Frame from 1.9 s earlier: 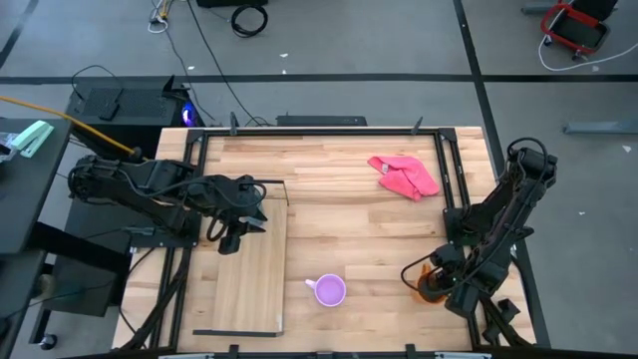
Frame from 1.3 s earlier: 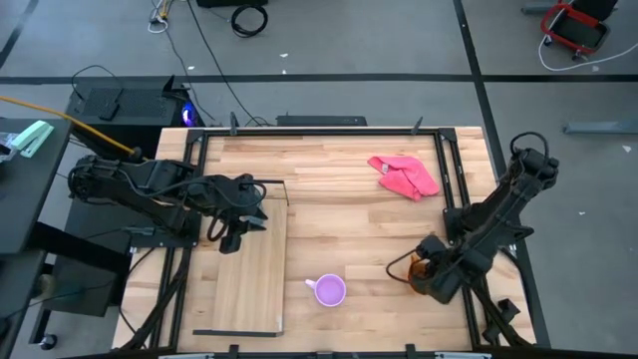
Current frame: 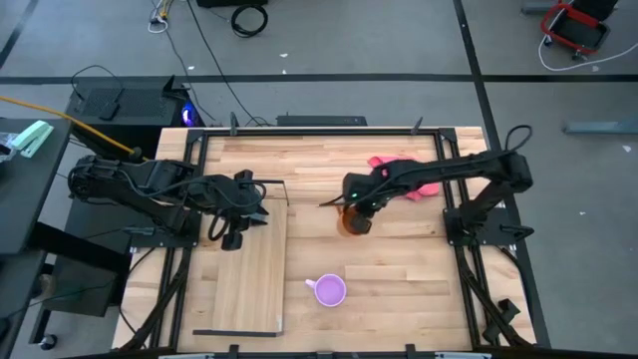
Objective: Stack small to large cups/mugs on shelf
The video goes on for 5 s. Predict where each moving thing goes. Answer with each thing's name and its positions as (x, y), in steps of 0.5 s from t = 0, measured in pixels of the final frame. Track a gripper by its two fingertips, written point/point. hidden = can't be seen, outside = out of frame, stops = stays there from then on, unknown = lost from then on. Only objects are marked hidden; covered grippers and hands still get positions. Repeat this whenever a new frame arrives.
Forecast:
orange mug: (352, 220) (326, 234) (327, 237) (326, 238) (324, 237) (324, 236) (324, 236) (324, 236) (324, 236) (323, 235) (319, 233)
robot's left gripper: (269, 215)/(268, 223) (271, 216)/(270, 224) (275, 219)/(274, 226) (275, 218)/(274, 225) (275, 218)/(274, 225) (274, 218)/(273, 225) (277, 220)/(276, 227) (307, 225)/(306, 232) (317, 220)/(316, 226) (317, 213)/(316, 219) (314, 206)/(314, 212)
robot's right gripper: (358, 211)/(358, 210) (327, 224)/(327, 223) (329, 228)/(329, 227) (328, 228)/(328, 227) (324, 229)/(325, 225) (325, 224)/(326, 220) (334, 218)/(335, 214) (346, 245)/(347, 240) (350, 249)/(351, 245) (338, 244)/(340, 240) (335, 236)/(336, 233)

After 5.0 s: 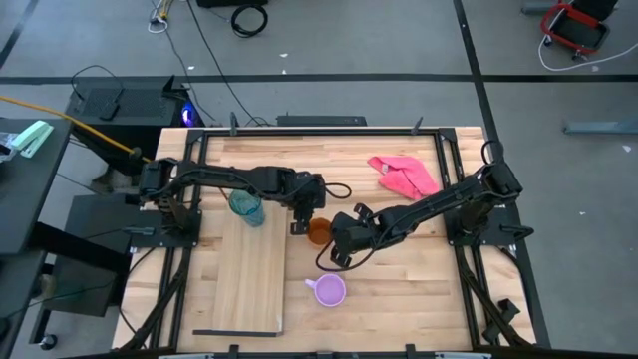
robot's right gripper: (335, 236)/(336, 232) (335, 229)/(336, 226) (358, 254)/(360, 250) (368, 261)/(369, 257) stops

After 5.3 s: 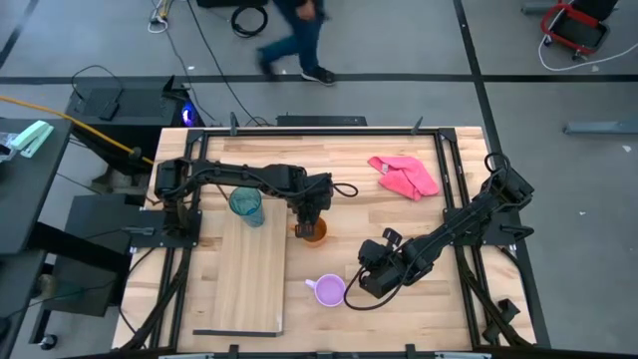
orange mug: (313, 231) (310, 225) (295, 237) (279, 246) (259, 251) (247, 254) (244, 259) stops
robot's left gripper: (314, 216)/(314, 217) (312, 213)/(312, 214) (302, 222)/(302, 222) (282, 233)/(282, 234) (258, 233)/(258, 234) (242, 237)/(242, 238) (244, 246)/(244, 247) stops

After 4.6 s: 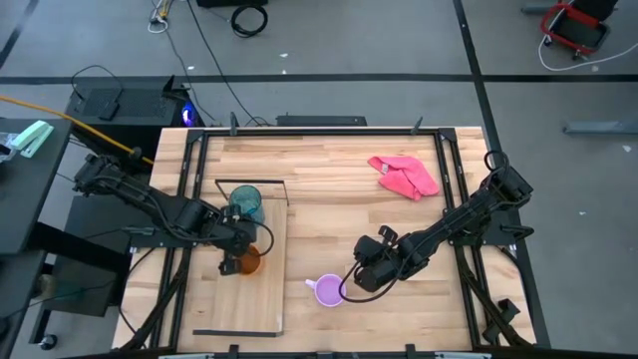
purple mug: (329, 290) (329, 290) (329, 290) (329, 290) (329, 290) (329, 290) (329, 290) (327, 288) (318, 280) (314, 276) (311, 274)
robot's left gripper: (248, 244)/(248, 247) (248, 243)/(248, 248) (250, 241)/(250, 248) (267, 246)/(266, 252) (292, 266)/(290, 272) (309, 264)/(307, 271) (311, 267)/(309, 272) (309, 266)/(307, 272) stops
robot's right gripper: (360, 258)/(361, 255) (360, 258)/(361, 255) (360, 258)/(361, 255) (360, 261)/(362, 257) (359, 263)/(361, 259) (357, 288)/(358, 284) (352, 305)/(353, 301) (339, 306)/(340, 302) (332, 293)/(333, 290) (330, 288)/(330, 285) (327, 283)/(328, 279)

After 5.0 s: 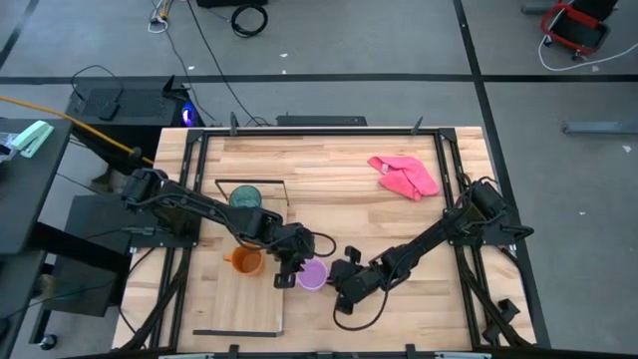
purple mug: (311, 274) (310, 274) (308, 279) (306, 285) (308, 286) (309, 285) (309, 287) (308, 289) (306, 286) (302, 281) (302, 277)
robot's right gripper: (327, 283)/(328, 279) (326, 284)/(327, 280) (325, 284)/(326, 280) (325, 284)/(326, 280) (326, 286)/(326, 282) (328, 298)/(328, 294) (327, 302)/(327, 297) (324, 305)/(324, 300) (321, 299)/(321, 297) (322, 292)/(322, 290) (324, 285)/(324, 282)

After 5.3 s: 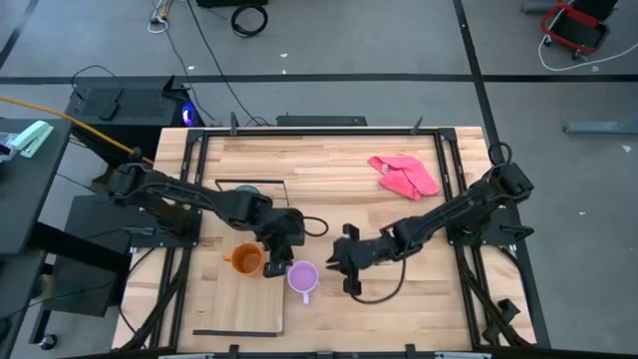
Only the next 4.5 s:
robot's left gripper: (293, 259)/(292, 265) (285, 250)/(285, 256) (285, 255)/(284, 261) (284, 257)/(283, 263) (285, 257)/(284, 264) (285, 257)/(284, 264) (285, 257)/(284, 264) (286, 261)/(285, 267) (287, 273)/(286, 280) (285, 278)/(285, 285)
robot's right gripper: (326, 267)/(326, 262) (320, 263)/(320, 255) (316, 265)/(317, 257) (314, 267)/(314, 260) (313, 268)/(314, 261) (314, 272)/(314, 265) (314, 272)/(314, 265) (316, 271)/(316, 263) (330, 282)/(331, 275) (326, 294)/(326, 290)

